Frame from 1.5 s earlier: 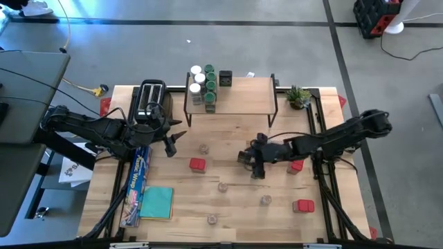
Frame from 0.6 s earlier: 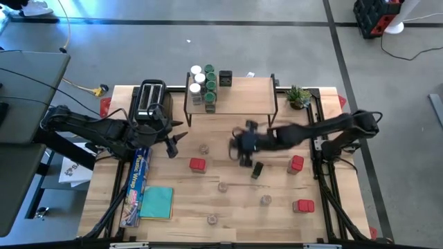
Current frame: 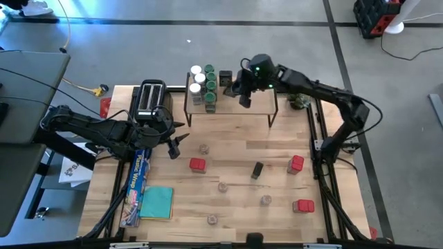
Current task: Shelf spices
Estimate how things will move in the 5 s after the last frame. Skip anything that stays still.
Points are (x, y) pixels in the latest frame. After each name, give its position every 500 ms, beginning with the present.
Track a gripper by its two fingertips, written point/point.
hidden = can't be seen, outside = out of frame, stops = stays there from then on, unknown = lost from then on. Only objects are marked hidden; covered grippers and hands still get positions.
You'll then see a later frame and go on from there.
robot's right gripper: (230, 91)/(231, 86) (227, 92)/(228, 85) (227, 88)/(229, 77) (235, 105)/(236, 101) (229, 99)/(229, 99) (228, 94)/(228, 94) (237, 89)/(237, 89) (231, 92)/(231, 92) (230, 96)/(230, 96) (222, 95)/(222, 95) (222, 89)/(222, 89)

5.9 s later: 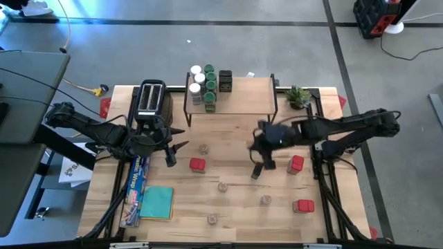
black spice tin: (258, 170) (258, 170) (258, 170) (237, 143) (227, 100) (226, 95) stops
robot's left gripper: (185, 131)/(189, 141) (185, 131)/(189, 140) (186, 129)/(190, 139) (186, 129)/(190, 139) (186, 129)/(190, 138) (187, 130)/(190, 140) (187, 130)/(190, 140) (187, 130)/(190, 140) (187, 130)/(190, 140) (188, 137)/(190, 147) (194, 163)/(194, 172)
robot's right gripper: (248, 149)/(248, 149) (266, 171)/(261, 161) (260, 176)/(253, 166) (237, 146)/(236, 141) (227, 103)/(227, 98) (224, 97)/(225, 89) (229, 93)/(230, 85) (233, 106)/(235, 102) (229, 100)/(231, 96) (237, 106)/(239, 101) (254, 152)/(254, 147)

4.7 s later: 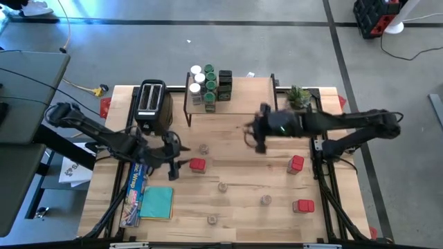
red-lidded spice tin: (198, 165) (198, 165) (202, 168) (207, 170) (219, 166) (224, 167) hidden hidden (235, 132) (237, 116) (240, 90)
robot's left gripper: (191, 149)/(192, 158) (192, 166)/(191, 176) (187, 163)/(187, 173) (204, 163)/(203, 176) (215, 157)/(216, 171) (224, 149)/(225, 163) (216, 157)/(214, 171) (219, 154)/(219, 167) (205, 144)/(209, 158) (198, 137)/(203, 151) (200, 133)/(205, 146)
robot's right gripper: (242, 129)/(243, 124) (257, 152)/(258, 147) (258, 151)/(259, 146) (258, 151)/(259, 146) (253, 153)/(254, 148) (242, 158)/(244, 152) (224, 171)/(227, 158) (220, 172)/(225, 160) (230, 158)/(231, 149) (249, 98)/(250, 88) (246, 83)/(246, 74)

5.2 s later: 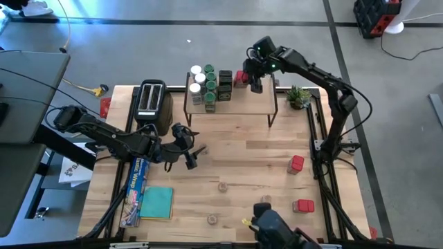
robot's right gripper: (243, 83)/(243, 75) (242, 82)/(243, 70) (245, 74)/(248, 61) (253, 83)/(256, 77) (249, 77)/(250, 74) (258, 100)/(259, 96) (293, 180)/(293, 174) (308, 208)/(309, 192) (305, 212)/(306, 197) (290, 205)/(292, 195) (271, 165)/(272, 155)

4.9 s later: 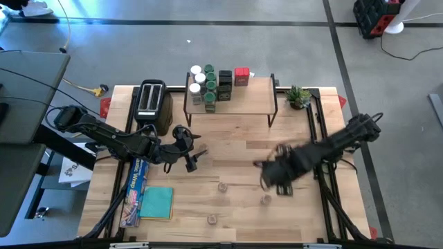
red-lidded spice tin: hidden (243, 99) hidden hidden (242, 87) hidden hidden (241, 86) stops
robot's right gripper: (278, 180)/(278, 169) (251, 111)/(252, 102) (238, 99)/(238, 89) (238, 93)/(238, 79) (236, 114)/(235, 104) (235, 104)/(236, 98) (237, 101)/(238, 95) (275, 141)/(276, 135) (301, 174)/(298, 166) (305, 164)/(296, 158) (306, 163)/(296, 158)

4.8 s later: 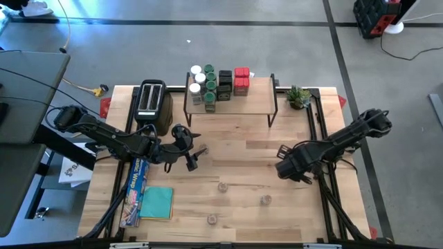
red-lidded spice tin: hidden (273, 158) (269, 157) (267, 158) (259, 162) (255, 163) (253, 163) (251, 164) (250, 166) (250, 168) (249, 169)
robot's left gripper: (201, 135)/(207, 148) (201, 135)/(207, 148) (217, 144)/(219, 159) (246, 158)/(243, 165) (248, 159)/(248, 159) (244, 161)/(244, 161) (241, 158)/(241, 158) (249, 157)/(249, 157) (250, 153)/(250, 153) (247, 155)/(247, 155) (241, 160)/(241, 160)
robot's right gripper: (302, 164)/(292, 159) (297, 166)/(288, 160) (288, 167)/(286, 157) (281, 156)/(284, 149) (260, 157)/(262, 153) (259, 158)/(261, 155) (262, 161)/(263, 156) (260, 177)/(259, 173) (252, 172)/(252, 169) (254, 165)/(255, 162) (267, 172)/(268, 168)

